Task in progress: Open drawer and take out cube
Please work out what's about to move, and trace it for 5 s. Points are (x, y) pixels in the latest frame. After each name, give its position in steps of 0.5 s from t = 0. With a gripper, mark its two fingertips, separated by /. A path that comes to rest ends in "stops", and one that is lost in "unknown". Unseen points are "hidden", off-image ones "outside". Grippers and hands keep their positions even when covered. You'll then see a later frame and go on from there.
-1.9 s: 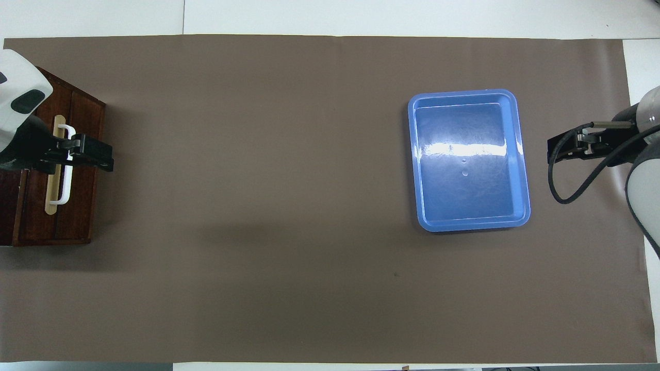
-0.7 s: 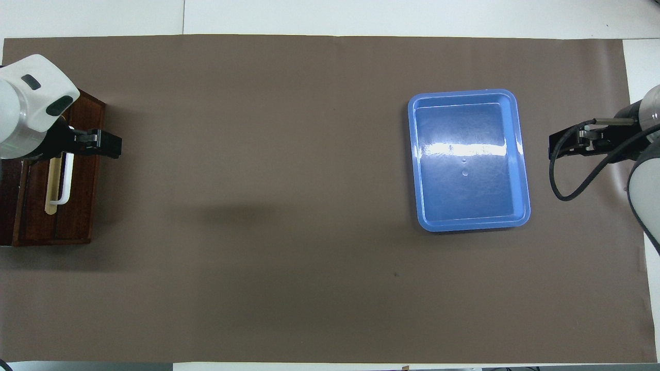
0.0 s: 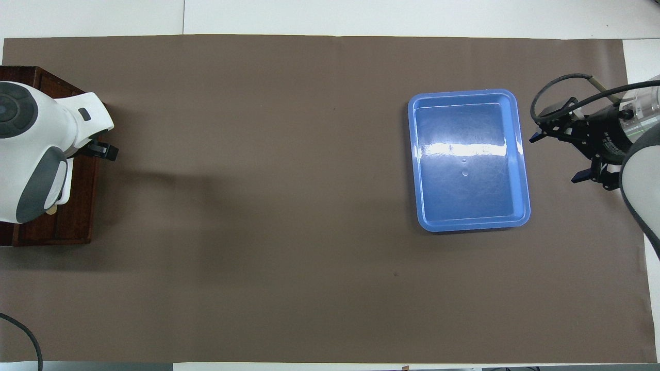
wooden drawer with white handle: (10, 162) (10, 162) (10, 162) (46, 161) (77, 162) (87, 163) stops
robot's left gripper: (101, 150)/(52, 137) (102, 156)/(56, 143) (135, 149)/(89, 144) (184, 147)/(141, 149) (198, 150)/(155, 152) (184, 141)/(137, 148) (108, 124)/(64, 152) (80, 123)/(60, 165) (89, 143)/(74, 184) (98, 145)/(86, 185) (94, 150)/(88, 174)
robot's right gripper: (574, 175)/(535, 139) (520, 175)/(503, 129) (481, 161)/(478, 115) (458, 152)/(461, 108) (397, 146)/(401, 102) (381, 152)/(374, 109) (361, 156)/(351, 113) (362, 159)/(352, 116) (372, 158)/(362, 114) stops

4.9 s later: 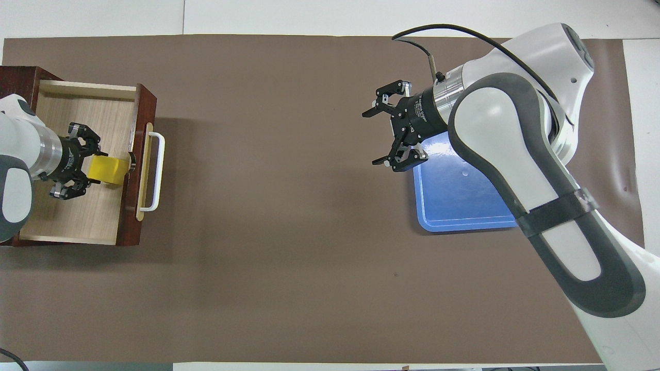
yellow cube: (108, 170) (136, 148) (181, 137) (250, 155) (270, 163) stops
robot's left gripper: (98, 153)/(91, 176) (77, 128)/(71, 155) (171, 122)/(176, 148) (247, 149)/(253, 174) (254, 150)/(261, 176) stops
robot's right gripper: (375, 160)/(365, 117) (375, 161)/(366, 117) (375, 161)/(366, 117) (368, 165)/(357, 121) (345, 176)/(329, 133) (320, 170)/(304, 130) (298, 176)/(284, 136) (290, 173)/(278, 132) (288, 173)/(277, 132) (289, 175)/(278, 135) (283, 178)/(274, 137)

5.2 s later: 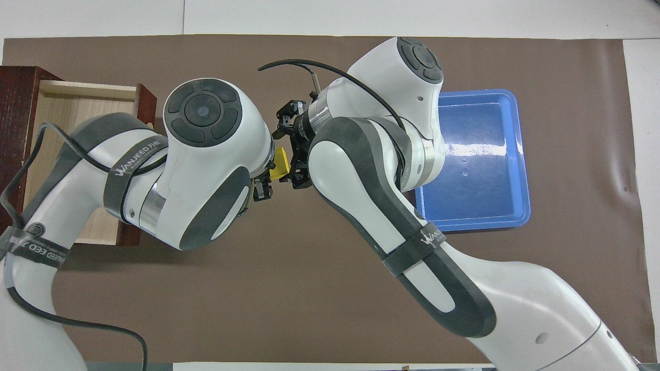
wooden drawer with white handle: (87, 163) (87, 163) (87, 163) (87, 163) (87, 163) (77, 163) (27, 162) (10, 162) stops
yellow cube: (272, 164) (270, 160) (270, 160) (331, 121) (357, 106) (447, 131) (464, 159) (468, 167) (470, 169) stops
robot's left gripper: (258, 152)/(264, 177) (255, 150)/(260, 175) (255, 149)/(261, 175) (232, 134)/(240, 171) (179, 129)/(177, 171) (140, 130)/(127, 171) (70, 125)/(58, 167) (51, 131)/(36, 173) (65, 130)/(37, 174) (86, 161)/(32, 186) (96, 171)/(39, 183)
robot's right gripper: (283, 178)/(274, 138) (275, 173)/(269, 147) (275, 172)/(270, 147) (313, 141)/(309, 116) (401, 115)/(398, 90) (450, 143)/(449, 121) (466, 170)/(464, 149) (470, 179)/(468, 158) (476, 183)/(472, 150) (491, 177)/(485, 137) (533, 178)/(516, 133)

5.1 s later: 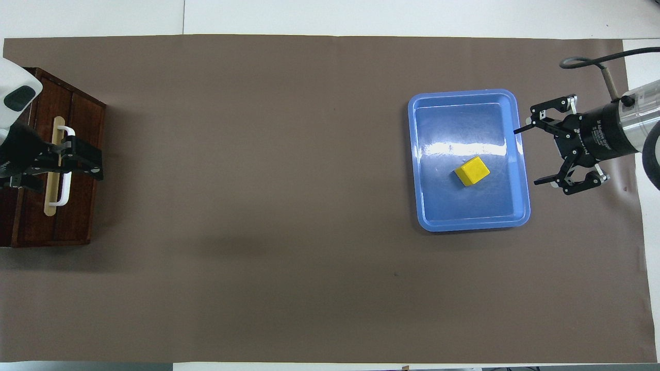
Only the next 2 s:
robot's left gripper: (95, 173)/(37, 184) (84, 182)/(25, 187) (92, 183)/(33, 185) stops
robot's right gripper: (536, 179)/(517, 133) (612, 184)/(562, 165) (622, 176)/(567, 176) stops

